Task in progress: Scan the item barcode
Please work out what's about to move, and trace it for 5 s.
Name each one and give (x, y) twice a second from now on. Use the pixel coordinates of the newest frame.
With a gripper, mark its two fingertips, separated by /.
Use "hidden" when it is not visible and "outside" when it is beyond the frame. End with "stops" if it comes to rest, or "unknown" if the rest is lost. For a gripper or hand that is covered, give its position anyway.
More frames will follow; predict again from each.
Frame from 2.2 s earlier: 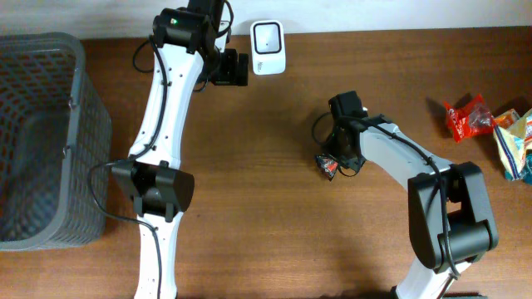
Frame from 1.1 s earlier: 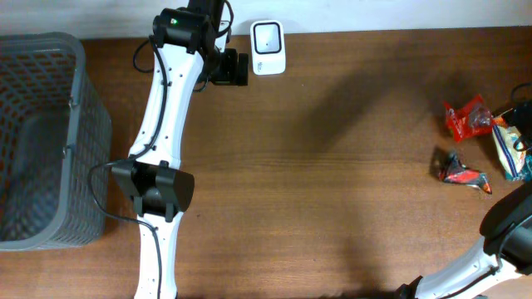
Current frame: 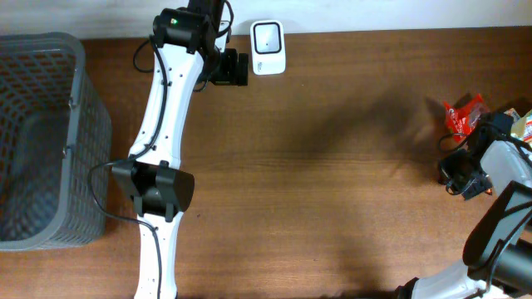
black and red snack packet: (463, 174) (470, 163) (471, 160) hidden hidden hidden hidden (471, 160) stops
robot's right gripper: (452, 185)/(452, 185) (471, 169)/(472, 169) (467, 129)/(503, 166) (379, 187)/(419, 211) (374, 168)/(414, 187) (358, 178)/(393, 174) (363, 181)/(400, 174) (382, 177)/(421, 180) stops

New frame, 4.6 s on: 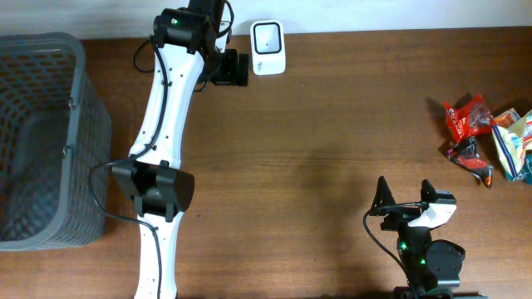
robot's left gripper: (203, 81)/(244, 80) (203, 81)/(244, 80) (201, 77)/(242, 76) (170, 81)/(220, 84) (175, 151)/(219, 155) (162, 191)/(206, 196) (150, 191)/(193, 192) (139, 184)/(185, 185) (132, 192)/(177, 188) stops

